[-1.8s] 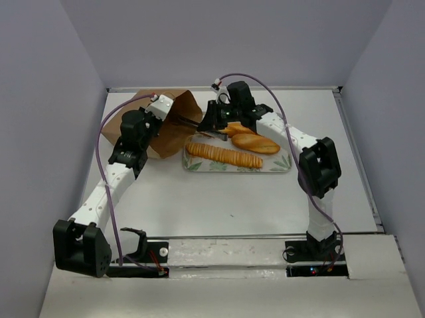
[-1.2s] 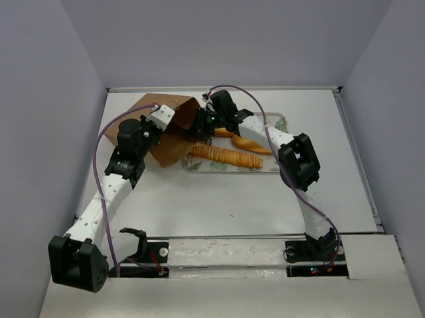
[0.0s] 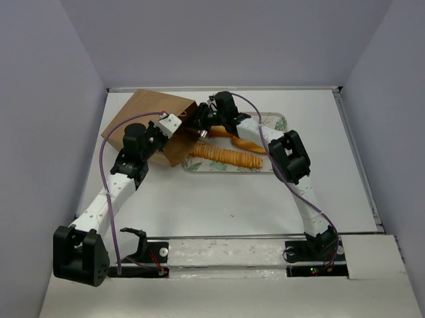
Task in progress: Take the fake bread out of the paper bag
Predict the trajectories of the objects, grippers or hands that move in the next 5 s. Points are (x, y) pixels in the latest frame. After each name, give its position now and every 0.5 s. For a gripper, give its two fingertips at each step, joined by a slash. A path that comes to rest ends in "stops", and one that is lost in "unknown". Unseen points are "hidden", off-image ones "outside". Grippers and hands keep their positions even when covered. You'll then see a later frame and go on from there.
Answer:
brown paper bag: (151, 127) (152, 125) (153, 127) (156, 129) (157, 127) (155, 128) (155, 127) (156, 127) (156, 127) (158, 127) (161, 127)
metal tongs: (175, 125) (173, 124) (177, 128) (181, 133) (178, 129) (175, 131) (177, 135) (172, 137) (168, 132) stops
robot's left gripper: (167, 127)/(167, 127) (168, 128)/(168, 128) (166, 128)/(166, 128) (165, 128)/(165, 128) (169, 129)/(169, 129) (166, 125)/(166, 125) (164, 123)/(164, 123) (167, 123)/(167, 123) (171, 128)/(171, 128) (175, 125)/(175, 125) (178, 127)/(178, 127)
robot's right gripper: (181, 126)/(184, 131) (179, 122)/(182, 128) (183, 133)/(187, 139) (184, 133)/(187, 139) (180, 127)/(183, 133) (179, 132)/(182, 137) (183, 140)/(187, 145) (173, 139)/(177, 144) (172, 130)/(176, 136) (171, 135)/(175, 141) (169, 132)/(174, 139)

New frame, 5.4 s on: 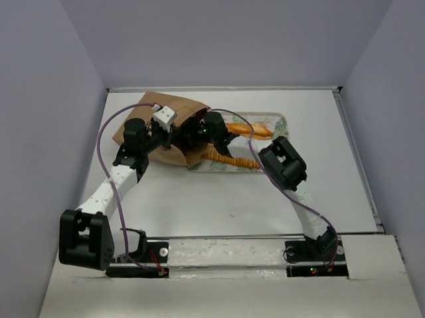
brown paper bag: (162, 128) (161, 127) (162, 126) (163, 125) (163, 125) (158, 129) (155, 125) (154, 122) (153, 122) (158, 123) (165, 122)
metal tongs: (167, 134) (167, 132) (177, 130) (171, 129) (168, 129) (167, 129) (166, 133) (164, 135) (164, 136) (160, 132) (158, 128)
robot's left gripper: (180, 128)/(180, 128) (173, 123)/(173, 123) (167, 122)/(167, 122) (170, 123)/(170, 123) (171, 124)/(171, 124) (174, 131)/(174, 131) (173, 125)/(173, 125) (172, 119)/(172, 119) (171, 121)/(171, 121) (176, 122)/(176, 122) (180, 122)/(180, 122)
robot's right gripper: (170, 137)/(174, 142) (174, 137)/(175, 138) (181, 135)/(182, 136) (174, 134)/(178, 139) (170, 134)/(175, 140) (169, 134)/(175, 141) (168, 135)/(173, 142) (167, 140)/(173, 147) (168, 138)/(174, 144) (162, 136)/(169, 143) (162, 135)/(168, 141)

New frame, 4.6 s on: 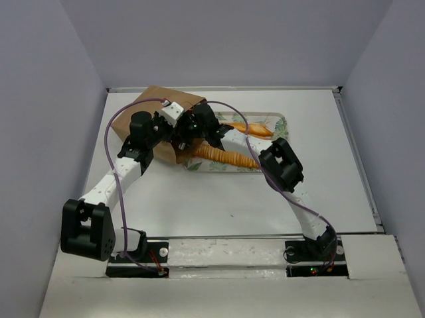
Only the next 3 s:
brown paper bag: (159, 124) (167, 121) (156, 123) (150, 119) (145, 114) (165, 96) (156, 117)
metal tongs: (159, 131) (158, 128) (164, 128) (183, 114) (208, 95) (292, 126) (296, 141)
robot's left gripper: (177, 121)/(177, 121) (180, 123)/(180, 123) (170, 120)/(170, 120) (160, 115)/(160, 115) (146, 100)/(146, 100) (139, 82)/(139, 82) (130, 94)/(130, 94)
robot's right gripper: (161, 136)/(168, 143) (164, 136)/(166, 139) (173, 143)/(173, 143) (177, 138)/(177, 138) (215, 108)/(215, 108) (303, 134)/(303, 134) (308, 149)/(311, 150)

